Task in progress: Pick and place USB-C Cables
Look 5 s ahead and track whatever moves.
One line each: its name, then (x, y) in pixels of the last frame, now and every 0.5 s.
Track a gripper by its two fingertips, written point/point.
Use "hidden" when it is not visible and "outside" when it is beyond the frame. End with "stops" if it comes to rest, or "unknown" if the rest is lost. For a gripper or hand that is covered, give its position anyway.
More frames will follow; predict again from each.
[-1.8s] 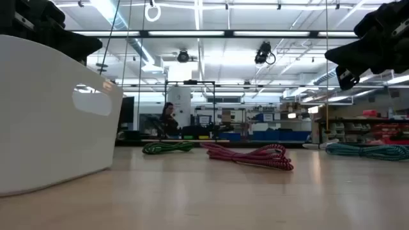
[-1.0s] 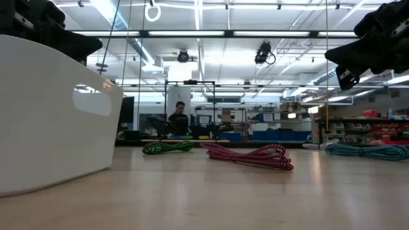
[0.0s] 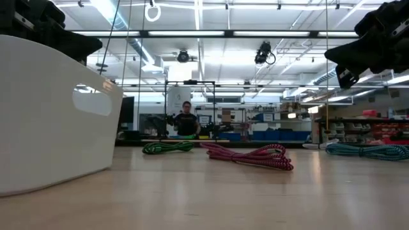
green braided cable bundle: (168, 148) (168, 148) (168, 148) (168, 148) (168, 148) (168, 148) (168, 148) (168, 148) (167, 147) (166, 147) (167, 134)
robot's left gripper: (101, 45)/(99, 43) (101, 44)/(99, 44) (96, 23)/(94, 23) (100, 2)/outside (132, 33)/(140, 27) (171, 64)/(182, 62) (176, 97)/(187, 96) (172, 127)/(184, 124) (164, 150)/(178, 150) (170, 150)/(180, 150) (170, 142)/(171, 142)
robot's right gripper: (326, 54)/(324, 55) (327, 17)/(325, 18) (321, 16)/(321, 18) (304, 29)/(307, 34) (286, 30)/(290, 34) (278, 50)/(284, 49) (279, 47)/(283, 45) (279, 46)/(283, 44) (279, 46)/(283, 44) (281, 51)/(285, 50) (282, 55)/(286, 54)

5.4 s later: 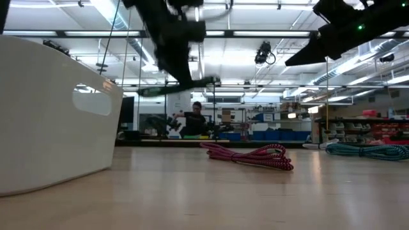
green braided cable bundle: (178, 87) (97, 35) (83, 44) (69, 52) (58, 59) hidden (59, 96) (69, 99) hidden hidden hidden
robot's left gripper: (189, 86)/(190, 85) (115, 41)/(113, 39) (64, 59)/(60, 57) (27, 84)/(22, 83) (35, 75)/(30, 74) outside (8, 112)/outside (30, 112)/(4, 111) (86, 91)/(60, 90) (192, 30)/(185, 32) (228, 67)/(220, 66)
robot's right gripper: (286, 64)/(289, 63) (286, 65)/(290, 65) (288, 68)/(291, 69) (288, 69)/(291, 70) (289, 68)/(290, 71) (291, 71)/(292, 75) (295, 77)/(296, 82) (296, 77)/(296, 83) (296, 77)/(296, 83) (300, 75)/(298, 83) (324, 89)/(316, 99)

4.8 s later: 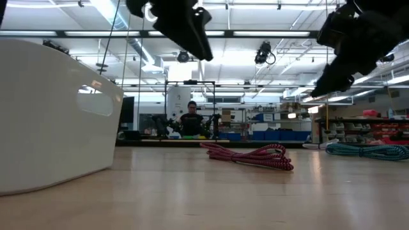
red braided cable bundle: (248, 157) (248, 157) (249, 156) (252, 153) (239, 131) (203, 78) (167, 26) hidden (45, 42) hidden hidden
robot's left gripper: (211, 57)/(204, 56) (237, 119)/(228, 121) (230, 134)/(219, 136) (229, 155)/(219, 159) (220, 142)/(219, 142) (200, 80)/(199, 80) (128, 40)/(127, 39) outside outside outside outside
robot's right gripper: (318, 85)/(311, 95) (329, 87)/(320, 99) (327, 85)/(318, 97) (326, 84)/(317, 96) (326, 84)/(317, 96) (327, 85)/(318, 97) (323, 84)/(316, 97) (340, 75)/(326, 91) (343, 55)/(326, 75) (342, 52)/(326, 73) (340, 52)/(325, 73)

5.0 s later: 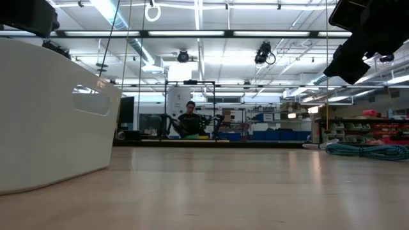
teal braided cable bundle: (368, 151) (368, 151) (368, 151) (368, 151) (368, 151) (368, 151) (362, 151) (317, 104) (248, 26) (171, 9) (92, 6)
robot's left gripper: outside (47, 35)/(10, 16) outside outside outside outside outside outside outside outside outside
robot's right gripper: (340, 52)/(325, 73) (370, 70)/(350, 91) (329, 17)/(312, 43) (289, 24)/(287, 35) (329, 123)/(334, 124) (353, 152)/(357, 148) (356, 161)/(355, 157) (306, 132)/(305, 132) (224, 0)/(223, 2) outside outside

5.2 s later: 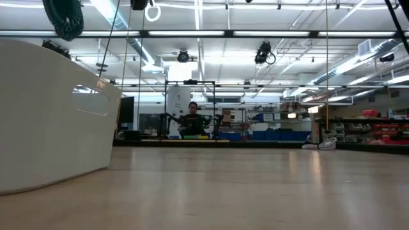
teal braided cable bundle: (60, 5) (65, 23) hidden hidden hidden hidden hidden hidden hidden hidden hidden
purple braided cable bundle: hidden hidden hidden hidden hidden hidden hidden hidden (408, 171) (405, 172) (395, 167)
robot's right gripper: outside outside outside outside/(76, 5) (239, 118)/(231, 122) (390, 138)/(369, 135) outside outside outside outside outside

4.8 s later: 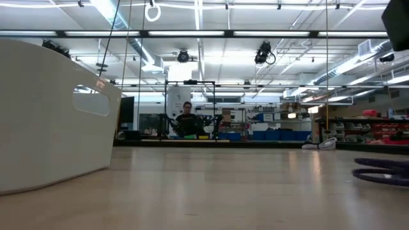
purple braided cable bundle: (403, 172) (385, 159) (383, 179) (383, 179) (380, 176) (377, 172) hidden hidden hidden hidden hidden
robot's right gripper: outside outside outside outside outside outside (340, 11)/(339, 12) outside outside outside outside

